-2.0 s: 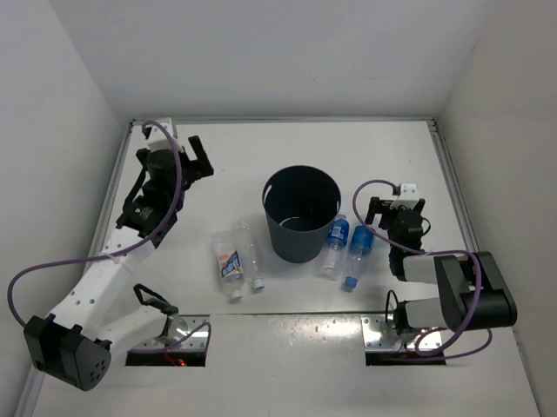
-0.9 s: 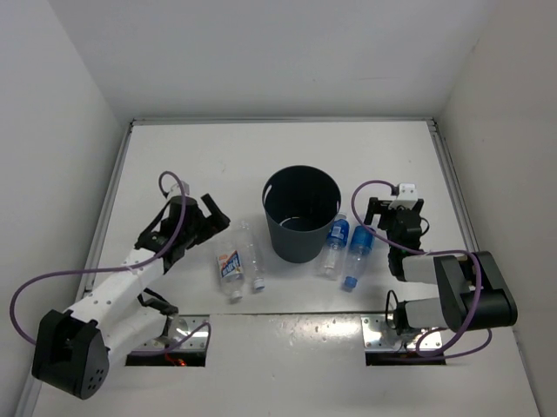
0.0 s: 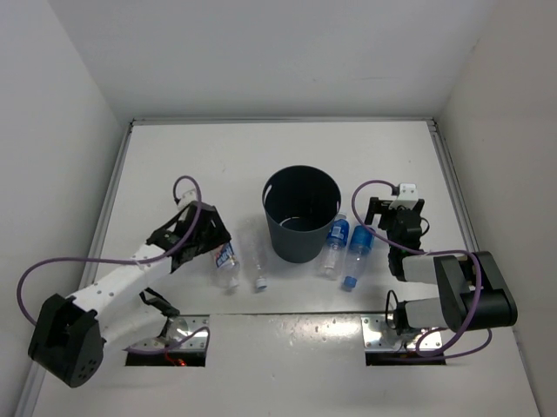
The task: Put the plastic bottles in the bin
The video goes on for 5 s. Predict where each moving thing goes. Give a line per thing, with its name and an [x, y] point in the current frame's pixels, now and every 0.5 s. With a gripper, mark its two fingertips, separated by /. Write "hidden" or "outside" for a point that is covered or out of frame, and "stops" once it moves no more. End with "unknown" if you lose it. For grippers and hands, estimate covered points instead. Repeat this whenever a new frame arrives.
clear bottle with blue and orange label: [222, 254] [209, 146] [284, 178] [313, 213] [305, 223] [294, 218] stops
blue-label bottle with blue cap: [359, 252] [359, 252] [359, 252] [359, 252] [359, 252] [359, 252] [359, 252] [367, 246] [375, 173] [345, 133] [320, 184]
robot's left gripper: [210, 242]/[228, 234] [187, 129]/[210, 118] [288, 149]/[312, 151] [299, 172]/[334, 179] [216, 158]/[252, 152] [204, 219]/[234, 210] [208, 225]/[239, 217] [207, 229]/[237, 219] [210, 233]/[240, 223] [209, 241]/[238, 231] [211, 244]/[239, 233]
robot's right gripper: [371, 204]/[401, 205] [371, 204]/[401, 205] [371, 204]/[401, 205] [370, 204]/[401, 205] [373, 179]/[404, 181] [369, 212]/[396, 220] [355, 232]/[379, 242] [360, 237]/[374, 244] [374, 154]/[392, 157] [337, 123]/[357, 119] [307, 175]/[333, 161]

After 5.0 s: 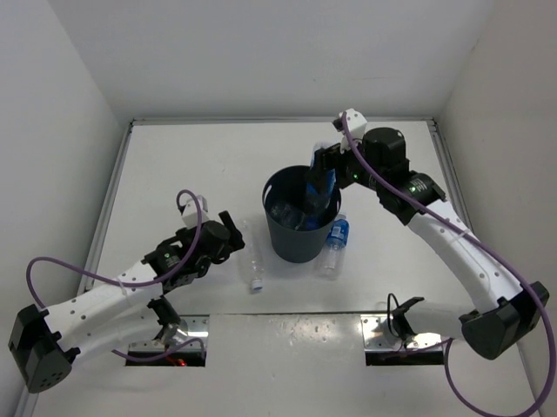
clear unlabeled bottle: [251, 255] [251, 255] [251, 255] [251, 255] [251, 255] [251, 255] [258, 253] [264, 249] stops
blue-label bottle with blue cap: [320, 183] [301, 217] [299, 220] stops
blue-label bottle with white cap: [334, 247] [334, 247] [334, 247] [335, 247] [339, 247] [352, 244] [393, 182] [380, 122] [324, 176] [300, 199] [299, 199]
robot's left gripper: [211, 244]/[239, 233] [213, 248]/[241, 237] [214, 249]/[242, 239] [214, 253]/[242, 244] [213, 261]/[241, 251] [213, 260]/[242, 252] [223, 254]/[251, 247] [227, 252]/[255, 246] [227, 248]/[254, 239] [227, 245]/[254, 235] [241, 244]/[266, 236]
robot's right gripper: [307, 175]/[333, 161] [326, 138]/[357, 129] [345, 189]/[367, 198] [336, 215]/[356, 226] [331, 231]/[350, 241] [348, 226]/[363, 232] [396, 165]/[410, 174] [369, 80]/[388, 79] [309, 174]/[333, 161] [342, 100]/[372, 92] [345, 121]/[373, 116]

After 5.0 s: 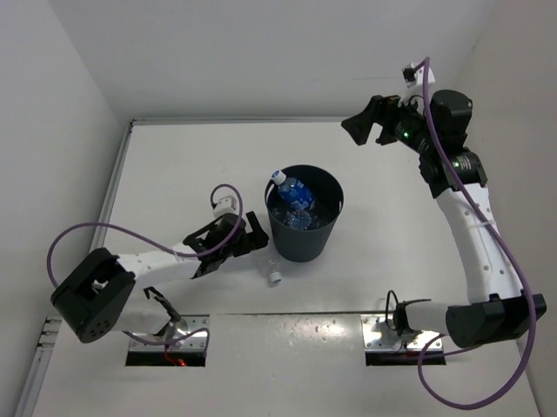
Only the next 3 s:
clear unlabeled bottle: [264, 249] [254, 240] [220, 175] [273, 147] [314, 189] [327, 192] [328, 192]
robot's left gripper: [241, 244]/[266, 236] [240, 243]/[259, 236] [200, 171]/[220, 162] [264, 126]/[289, 124] [300, 161]/[331, 164] [259, 148]/[298, 147] [161, 191]/[193, 176]
robot's right gripper: [345, 121]/[373, 116] [350, 128]/[378, 123] [346, 139]/[373, 136] [350, 146]/[378, 144] [363, 145]/[391, 145] [361, 161]/[391, 159] [369, 183]/[400, 183]

